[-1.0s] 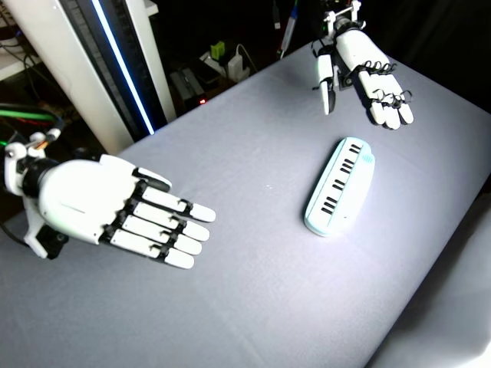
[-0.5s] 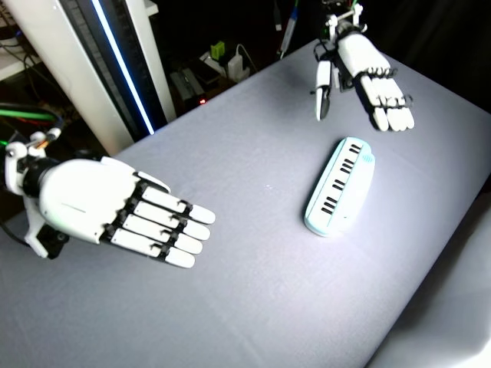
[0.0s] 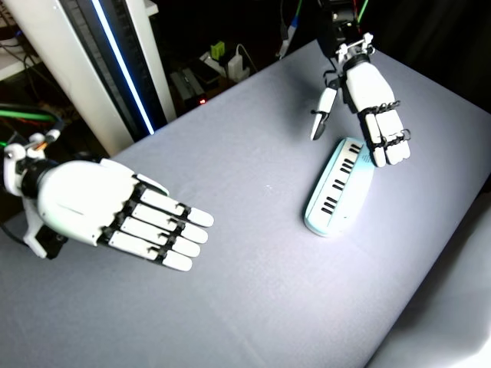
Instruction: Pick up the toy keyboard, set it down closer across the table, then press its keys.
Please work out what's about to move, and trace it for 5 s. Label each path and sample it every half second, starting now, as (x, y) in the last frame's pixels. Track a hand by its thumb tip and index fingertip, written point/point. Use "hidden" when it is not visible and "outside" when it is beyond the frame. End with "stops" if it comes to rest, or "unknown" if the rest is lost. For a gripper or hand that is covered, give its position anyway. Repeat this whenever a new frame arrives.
light blue toy keyboard: (340, 186) (340, 186) (340, 186) (335, 184) (327, 179) (314, 178) (286, 189) (258, 200) (238, 207) (232, 209) (232, 209)
left robot hand: (167, 195)/(213, 222) (167, 195)/(212, 221) (167, 195)/(212, 221) (168, 193)/(212, 219) (168, 191)/(213, 217) (169, 186)/(213, 212) (169, 172)/(213, 197) (169, 157)/(213, 182) (168, 148)/(213, 170) (166, 147)/(211, 167) (163, 151)/(208, 172)
right robot hand: (313, 139)/(381, 166) (313, 148)/(376, 180) (314, 158)/(372, 194) (311, 161)/(364, 199) (306, 159)/(354, 197) (298, 159)/(340, 196) (275, 166)/(308, 201) (253, 172)/(276, 207) (230, 173)/(250, 218) (221, 161)/(248, 219) (251, 141)/(294, 186)

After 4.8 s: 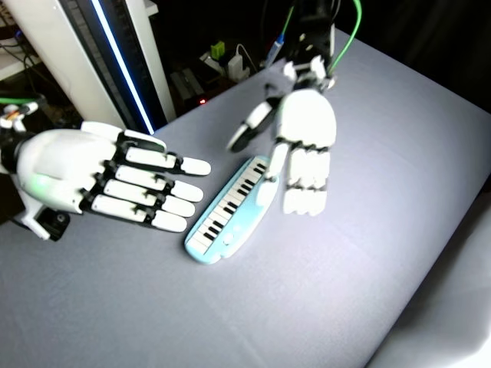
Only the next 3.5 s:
left robot hand: (165, 149)/(209, 169) (161, 154)/(206, 178) (176, 172)/(219, 198) (189, 186)/(230, 216) (194, 183)/(233, 218) (188, 181)/(231, 211) (172, 169)/(218, 193) (141, 143)/(190, 159)
right robot hand: (230, 150)/(262, 204) (282, 127)/(342, 159) (297, 115)/(366, 134) (309, 106)/(385, 113) (308, 105)/(384, 111) (307, 105)/(383, 112) (312, 98)/(388, 97) (324, 82)/(400, 60)

